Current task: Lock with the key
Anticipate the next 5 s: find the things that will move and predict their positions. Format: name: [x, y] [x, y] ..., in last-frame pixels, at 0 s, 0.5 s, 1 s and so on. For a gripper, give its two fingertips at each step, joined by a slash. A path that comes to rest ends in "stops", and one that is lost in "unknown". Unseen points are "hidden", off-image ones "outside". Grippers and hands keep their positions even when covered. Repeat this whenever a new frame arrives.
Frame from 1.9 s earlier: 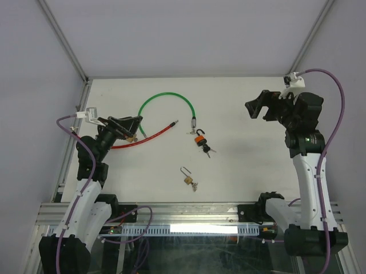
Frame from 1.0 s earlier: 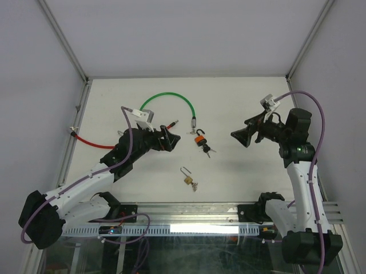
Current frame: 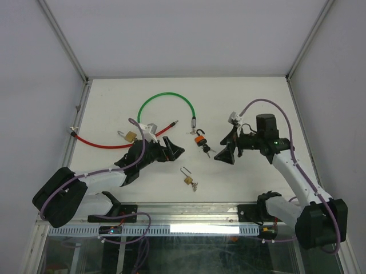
small brass long-shackle padlock: [187, 176] hidden hidden hidden hidden hidden hidden [193, 150] [193, 147] stops
small silver keys on ring: [194, 186] [194, 186] [194, 186] [194, 186] [195, 186] [196, 184] [199, 176] hidden [206, 158] stops
robot's left gripper: [171, 150]/[184, 149] [161, 150]/[172, 147] [149, 150]/[158, 142] [147, 154]/[157, 144] [146, 154]/[156, 144] [146, 154]/[156, 144] [148, 153]/[157, 143] [161, 151]/[166, 144] [182, 154]/[186, 150] [192, 155]/[195, 152] [195, 153]/[197, 151]
robot's right gripper: [214, 157]/[220, 143] [194, 182]/[197, 166] [186, 186]/[190, 172] [187, 183]/[189, 174] [186, 183]/[189, 174] [188, 181]/[191, 172] [192, 174]/[193, 169] [195, 159]/[198, 154] [197, 152]/[199, 148] stops

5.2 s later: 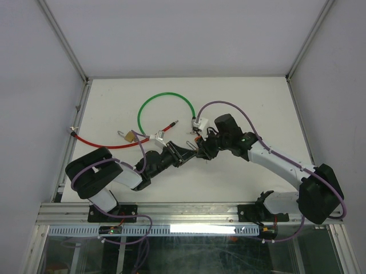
small brass long-shackle padlock: [194, 148] [195, 147] [197, 147] [200, 157] [200, 166] [200, 168] [200, 169] [201, 169] [199, 168] [200, 165] [202, 162]
small silver keys on ring: [205, 158] [204, 157] [202, 158] [198, 169] [196, 176] [195, 179] [195, 179] [195, 179] [195, 177] [195, 174] [197, 170]
robot's left gripper: [196, 153]/[196, 151] [196, 153]/[196, 153] [198, 148]/[198, 149] [198, 161]/[198, 161] [196, 169]/[196, 170] [196, 172]/[196, 172] [196, 172]/[196, 172] [196, 171]/[196, 172] [195, 170]/[195, 171] [188, 160]/[191, 171] [179, 154]/[184, 172]
robot's right gripper: [196, 155]/[199, 151] [197, 158]/[200, 151] [203, 164]/[206, 147] [210, 166]/[206, 143] [209, 166]/[204, 149] [207, 167]/[202, 154] [205, 168]/[202, 161] [204, 166]/[203, 162] [203, 163]/[203, 163] [203, 163]/[203, 163] [207, 157]/[207, 157]

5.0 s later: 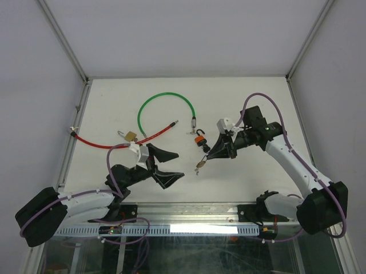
small brass long-shackle padlock: [202, 162] [203, 155] [206, 146] [206, 146] [206, 145] [206, 145] [204, 145] [198, 145] [199, 160] stops
small silver keys on ring: [197, 171] [196, 163] [197, 155] [198, 154] [198, 152] hidden hidden hidden [185, 165] hidden hidden
robot's left gripper: [178, 155]/[184, 173] [173, 143]/[183, 159] [186, 146]/[192, 156] [195, 151]/[200, 159] [199, 144]/[203, 151] [202, 144]/[206, 149] [206, 148]/[207, 149] [194, 148]/[194, 149] [194, 161]/[194, 162] [195, 163]/[196, 164] [195, 163]/[196, 164]
robot's right gripper: [207, 157]/[207, 157] [206, 148]/[206, 148] [212, 142]/[212, 142] [213, 140]/[213, 140] [212, 141]/[212, 141] [212, 141]/[212, 141] [212, 141]/[212, 141] [213, 153]/[213, 139] [213, 168]/[210, 151] [209, 165]/[208, 159] [207, 162]/[207, 161]

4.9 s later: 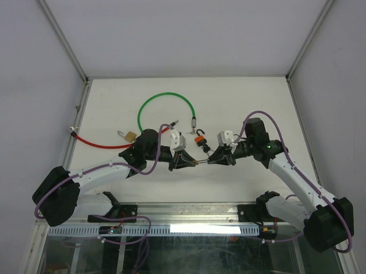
small silver keys on ring: hidden hidden hidden [185, 166] hidden hidden hidden [191, 168] [192, 165] [193, 162] [194, 160]
robot's left gripper: [195, 163]/[195, 164] [193, 155]/[194, 168] [185, 154]/[187, 171] [193, 159]/[194, 169] [195, 160]/[196, 166] [196, 162]/[196, 163] [198, 162]/[198, 164] [200, 165]/[200, 167] [181, 143]/[188, 156] [180, 152]/[190, 158] [183, 155]/[192, 160]
robot's right gripper: [207, 162]/[207, 160] [207, 162]/[207, 162] [207, 161]/[207, 160] [207, 159]/[207, 159] [207, 159]/[207, 159] [207, 159]/[207, 159] [206, 160]/[206, 160] [204, 161]/[204, 161] [209, 154]/[209, 154] [210, 152]/[210, 152] [211, 151]/[211, 151]

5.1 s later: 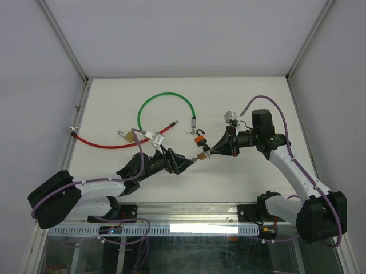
small brass long-shackle padlock: [204, 155] [204, 155] [204, 155] [204, 156] [203, 156] [209, 143] [221, 118] [223, 111] stops
small silver keys on ring: [194, 160] [194, 161] [195, 161] [196, 163] [192, 164] [186, 161] [191, 136] [195, 127] [196, 128] [197, 130] [198, 131]
robot's left gripper: [184, 156]/[193, 160] [192, 159]/[197, 161] [194, 156]/[198, 160] [197, 159]/[198, 161] [194, 160]/[195, 160] [187, 159]/[187, 159] [189, 133]/[189, 133] [200, 124]/[200, 124] [201, 126]/[202, 127] [197, 131]/[197, 131] [198, 131]/[198, 131]
robot's right gripper: [211, 151]/[211, 151] [210, 151]/[210, 150] [210, 150]/[210, 150] [210, 151]/[210, 151] [210, 151]/[210, 151] [216, 142]/[216, 142] [227, 117]/[227, 117] [228, 103]/[228, 103] [230, 105]/[235, 106] [221, 118]/[228, 104] [207, 145]/[211, 131]

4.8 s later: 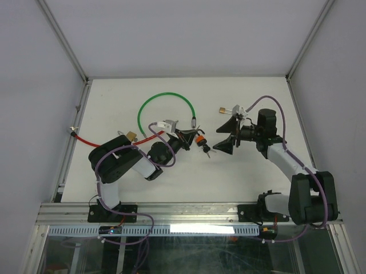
robot's right gripper: [212, 146]/[216, 131] [202, 141]/[207, 130] [199, 137]/[201, 134] [200, 138]/[201, 137] [202, 137]/[203, 136] [199, 145]/[200, 138] [197, 145]/[198, 137] [197, 144]/[198, 137] [197, 144]/[198, 137] [201, 139]/[203, 132] [195, 140]/[198, 134]

